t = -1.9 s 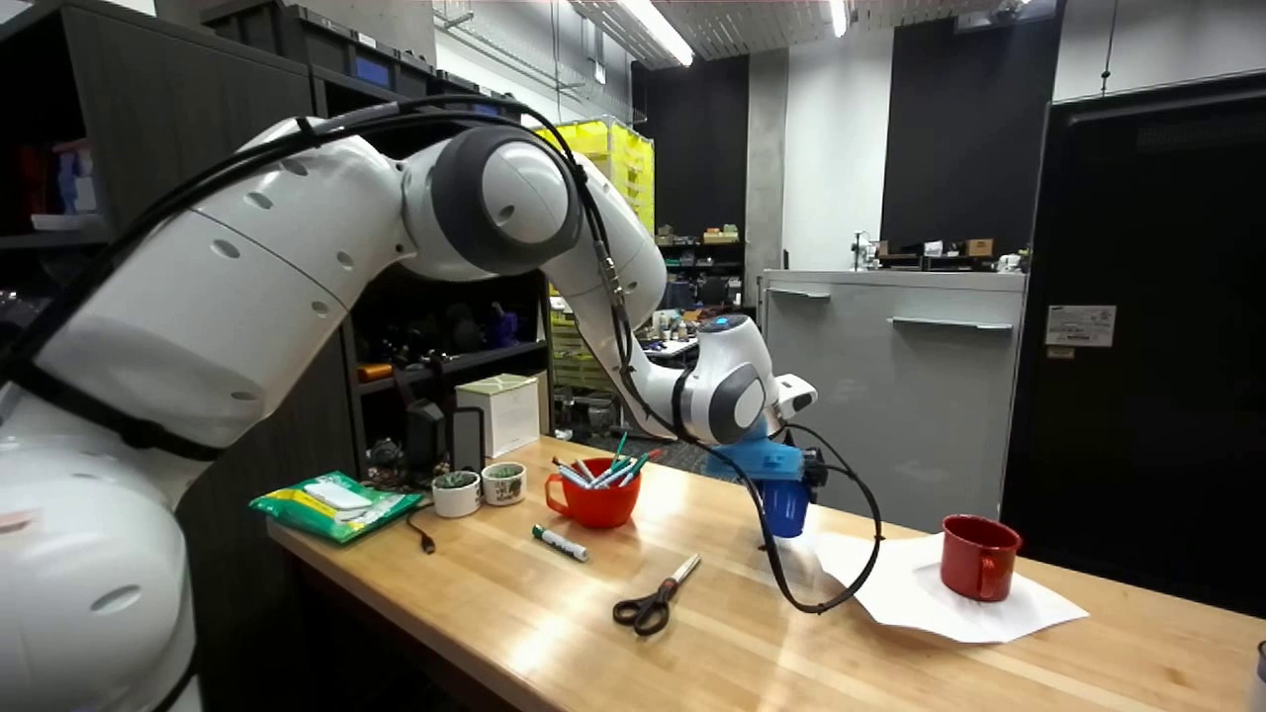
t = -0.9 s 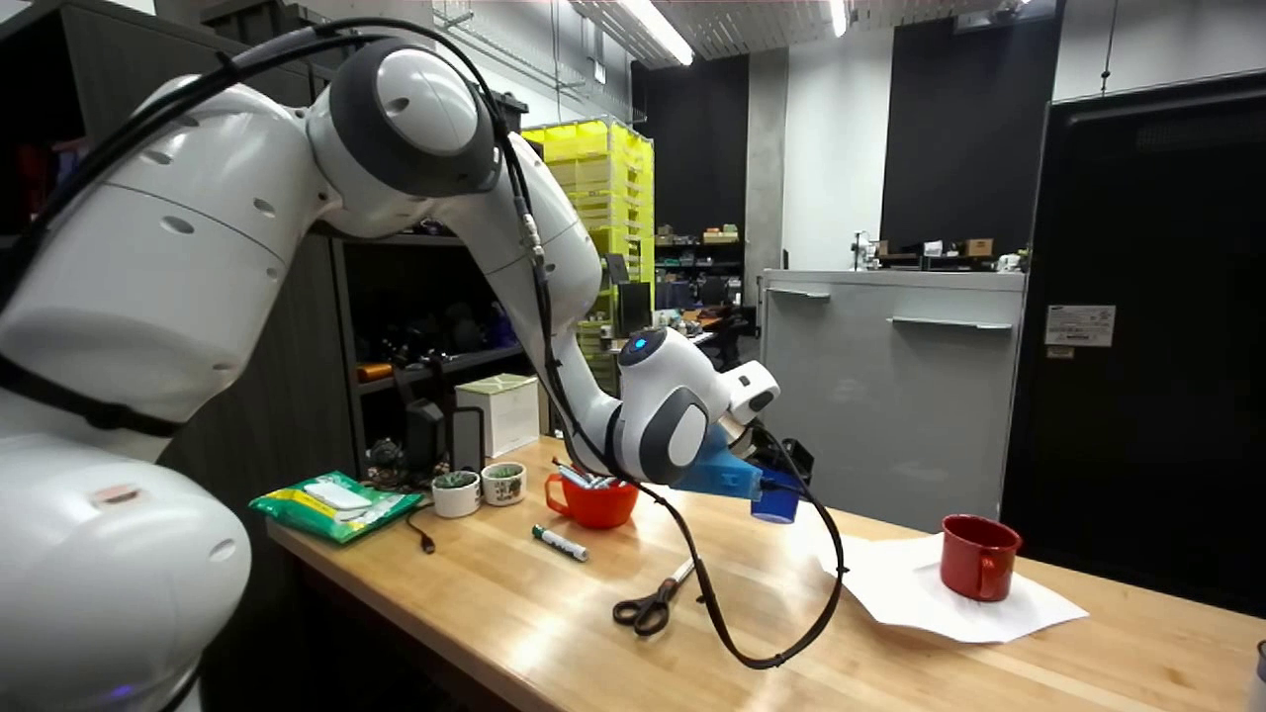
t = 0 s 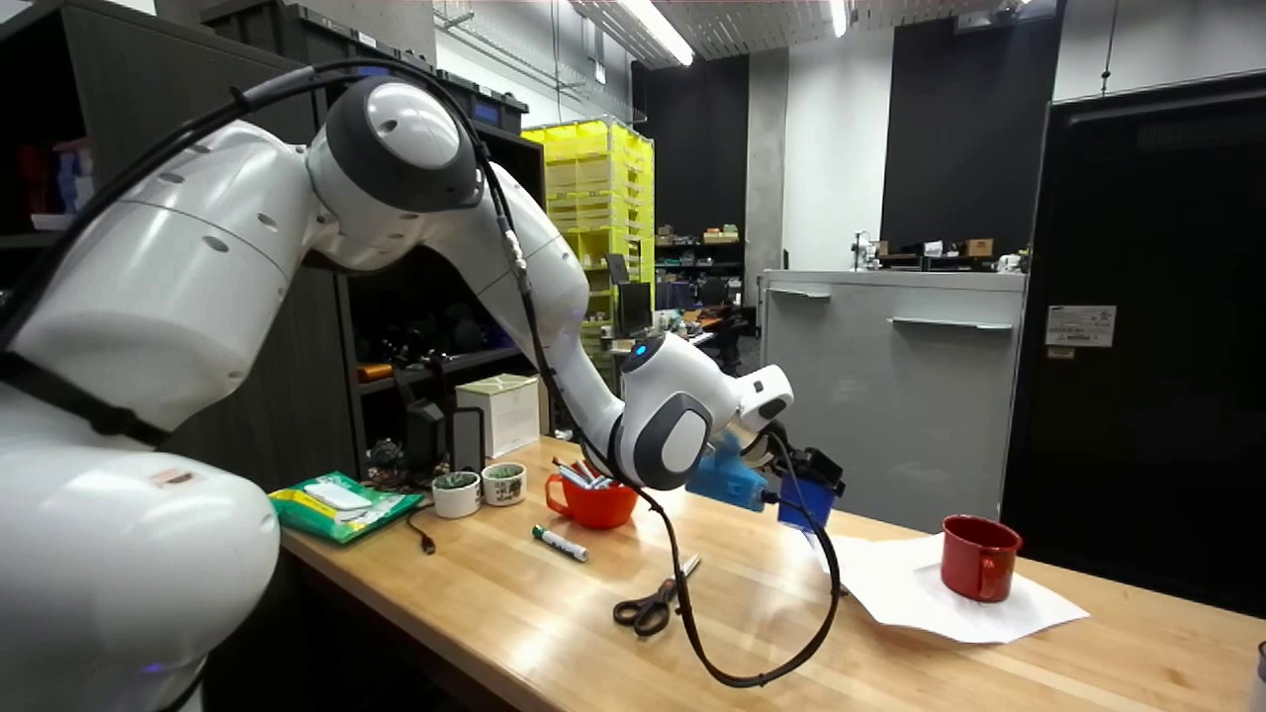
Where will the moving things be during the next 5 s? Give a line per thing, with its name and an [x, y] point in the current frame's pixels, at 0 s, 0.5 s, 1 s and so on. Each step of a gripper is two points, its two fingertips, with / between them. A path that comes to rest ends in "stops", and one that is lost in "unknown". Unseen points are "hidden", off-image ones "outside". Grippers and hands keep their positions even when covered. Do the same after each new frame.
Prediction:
blue plastic cup: [807, 496] [834, 530] [845, 552] [863, 551] [883, 553] stops
gripper: [839, 489]/[798, 480] [867, 522]/[828, 510] [876, 544]/[837, 531] [881, 558]/[837, 542] [876, 574]/[831, 557] [844, 558]/[796, 543] [840, 527]/[787, 513] [862, 497]/[796, 481] [912, 524]/[836, 508] [915, 529]/[841, 514] [919, 527]/[845, 518]

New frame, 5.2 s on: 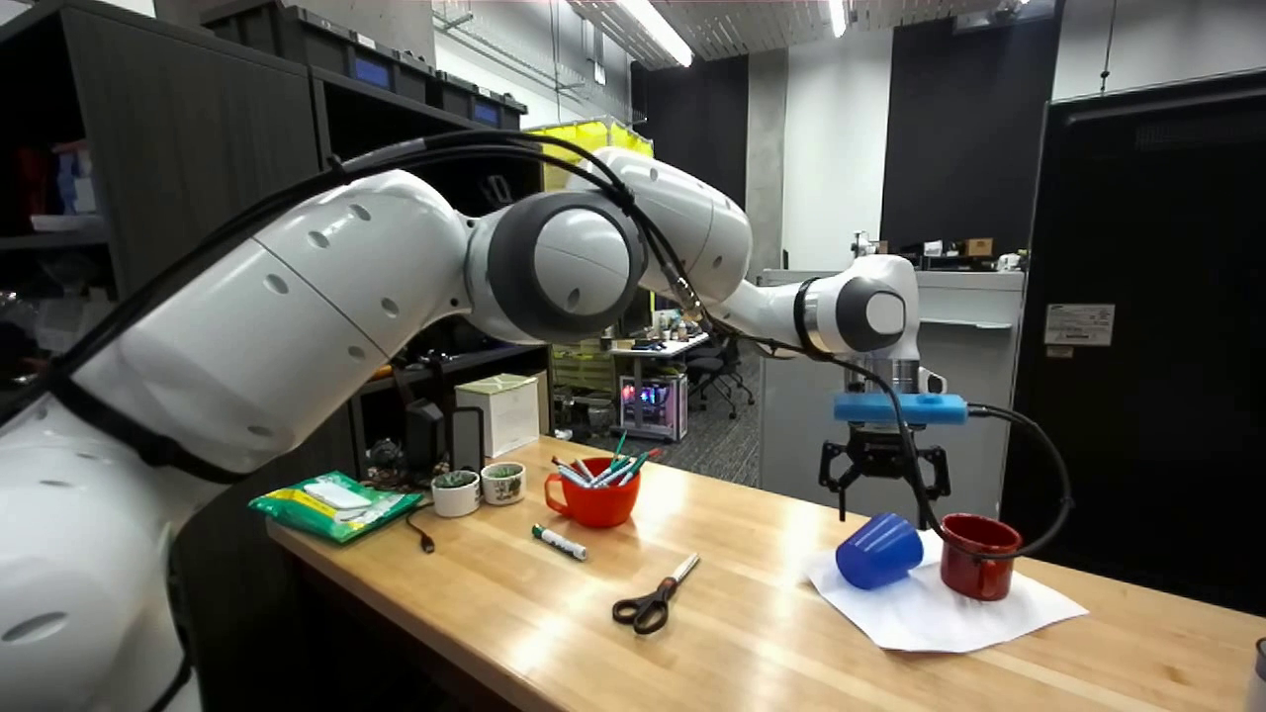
blue plastic cup: [878, 552] [878, 552] [878, 552] [878, 552] [878, 552] [876, 555] [873, 558] [871, 562] [868, 566] [873, 573] [889, 578]
white paper sheet: [942, 593] [941, 593] [940, 593] [940, 593] [940, 593] [938, 596] [936, 600] [937, 604] [940, 609] [963, 617] [978, 622]
gripper: [919, 529]/[846, 522] [927, 532]/[858, 531] [923, 528]/[860, 532] [915, 526]/[856, 532] [913, 531]/[856, 538] [909, 529]/[863, 536] [902, 526]/[877, 530] [914, 528]/[866, 535] [910, 532]/[856, 538] [895, 547]/[843, 550] [876, 582]/[842, 582]

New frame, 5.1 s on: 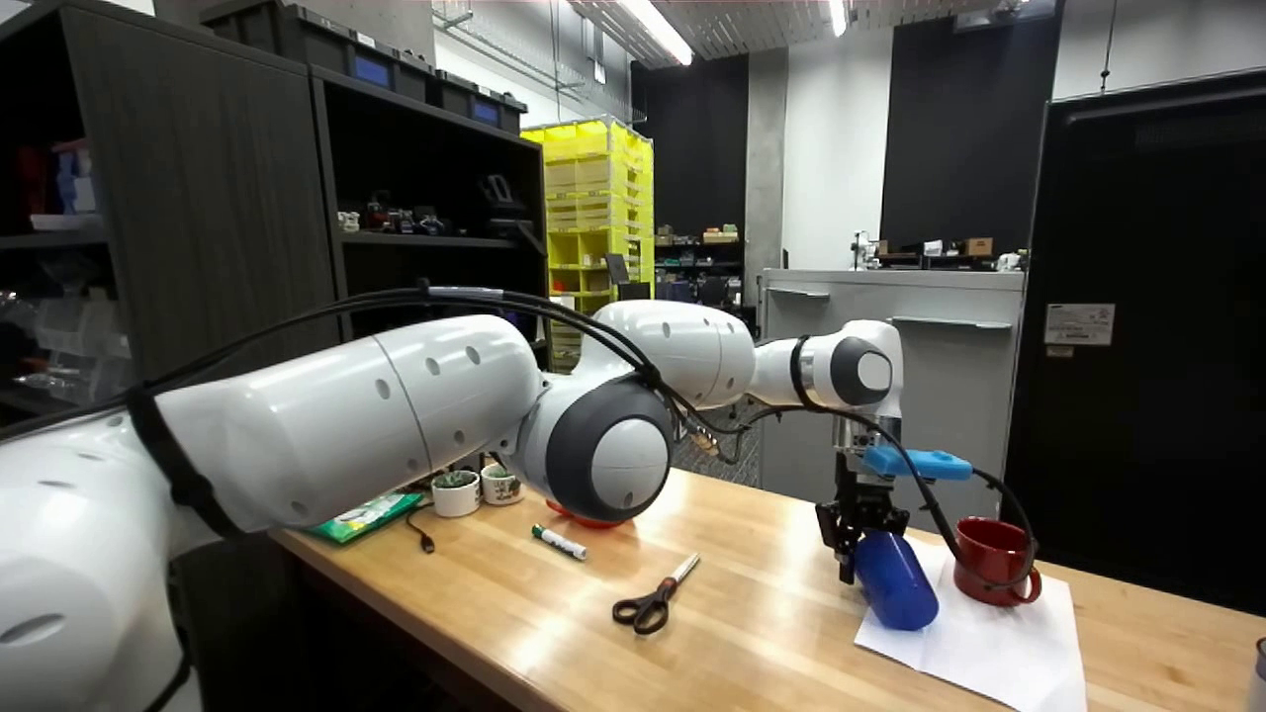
blue plastic cup: [894, 579] [911, 568] [910, 533] [891, 496] [868, 466] [847, 450] [839, 497] [811, 518] [784, 516] [780, 518] [772, 516]
gripper: [872, 583]/[846, 583] [868, 557]/[864, 557] [866, 525]/[863, 525] [849, 484]/[846, 485] [813, 429]/[810, 430] [819, 432]/[817, 433] [834, 495]/[833, 497] [786, 501]/[786, 502] [760, 500]/[761, 501] stops

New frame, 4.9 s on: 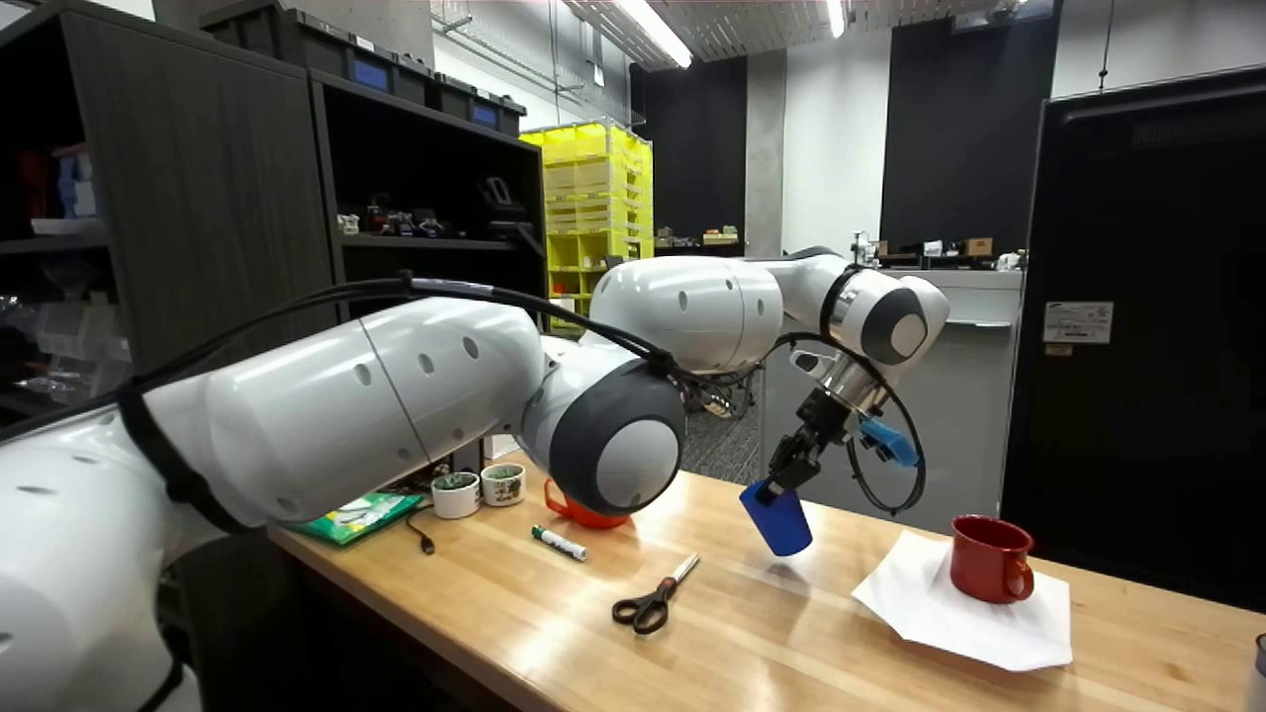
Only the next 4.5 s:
blue plastic cup: [777, 516] [755, 515] [742, 516] stops
gripper: [758, 502]/[758, 503] [735, 500]/[736, 502] [729, 504]/[729, 506] [728, 498]/[731, 513] [732, 489]/[739, 514] [745, 490]/[754, 511] [752, 481]/[764, 497] [789, 459]/[800, 479] [789, 447]/[806, 465] [755, 449]/[784, 461]

